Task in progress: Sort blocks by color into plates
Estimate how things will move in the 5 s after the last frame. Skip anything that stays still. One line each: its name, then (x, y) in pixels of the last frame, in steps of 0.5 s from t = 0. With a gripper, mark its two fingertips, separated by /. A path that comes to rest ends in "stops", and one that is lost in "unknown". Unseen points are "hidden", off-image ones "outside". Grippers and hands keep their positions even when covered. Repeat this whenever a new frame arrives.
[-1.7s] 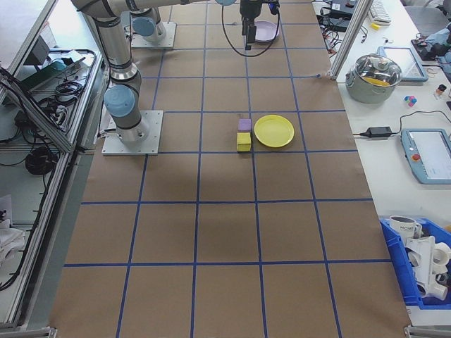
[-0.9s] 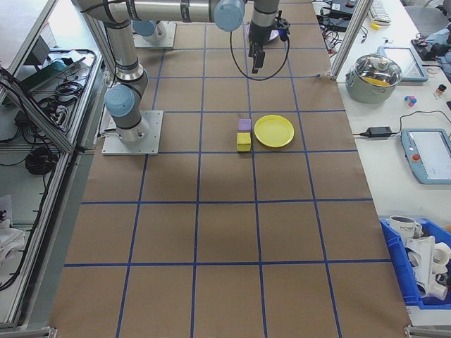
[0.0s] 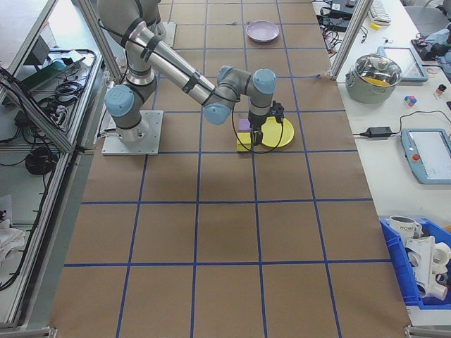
yellow block: (244, 142) (244, 142) (244, 142) (244, 142) (243, 143) (253, 137) (266, 129) (276, 123) (277, 126) stops
right gripper: (256, 145)/(255, 137) (254, 147)/(253, 139) (252, 149)/(251, 140) (250, 150)/(249, 141) (248, 149)/(247, 140) (257, 142)/(256, 134) (269, 134)/(268, 126) (279, 127)/(278, 119) (276, 126)/(276, 118) (270, 127)/(270, 119) (260, 130)/(260, 122)

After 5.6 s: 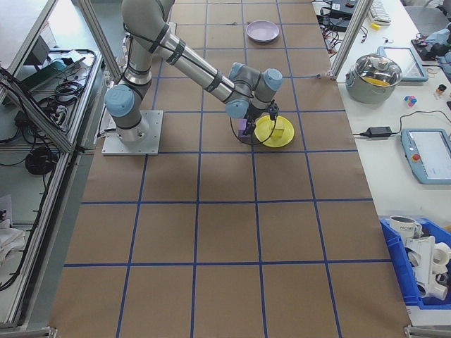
purple block: (245, 128) (240, 105) (235, 81) (231, 59) stops
right gripper: (246, 134)/(246, 126) (241, 110)/(241, 102) (236, 86)/(236, 79) (232, 63)/(232, 56) (231, 62)/(231, 56) (229, 61)/(229, 55) (229, 61)/(229, 55) (235, 64)/(235, 58) (242, 68)/(242, 62) (242, 64)/(242, 57) (241, 62)/(241, 55)

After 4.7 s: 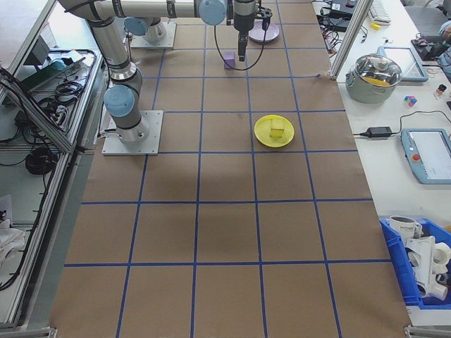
purple block: (229, 61) (229, 61) (229, 61) (229, 61) (229, 61) (229, 61) (229, 58) (230, 52) (231, 47) (240, 38) (253, 27)
left gripper: (228, 25)/(228, 20) (227, 36)/(228, 31) (226, 47)/(227, 41) (226, 55)/(227, 50) (227, 59)/(228, 53) (229, 62)/(229, 56) (230, 60)/(230, 54) (231, 55)/(231, 49) (232, 50)/(232, 45) (241, 41)/(241, 35) (254, 29)/(254, 24)

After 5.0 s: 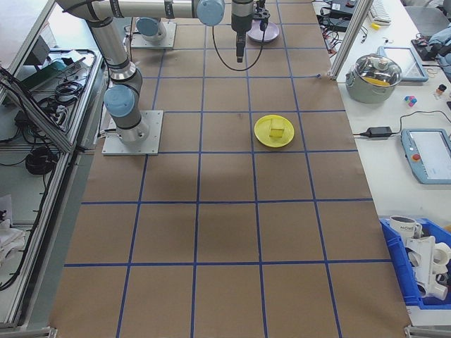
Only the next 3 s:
purple block: (254, 26) (259, 27) (263, 27) (264, 27) stops

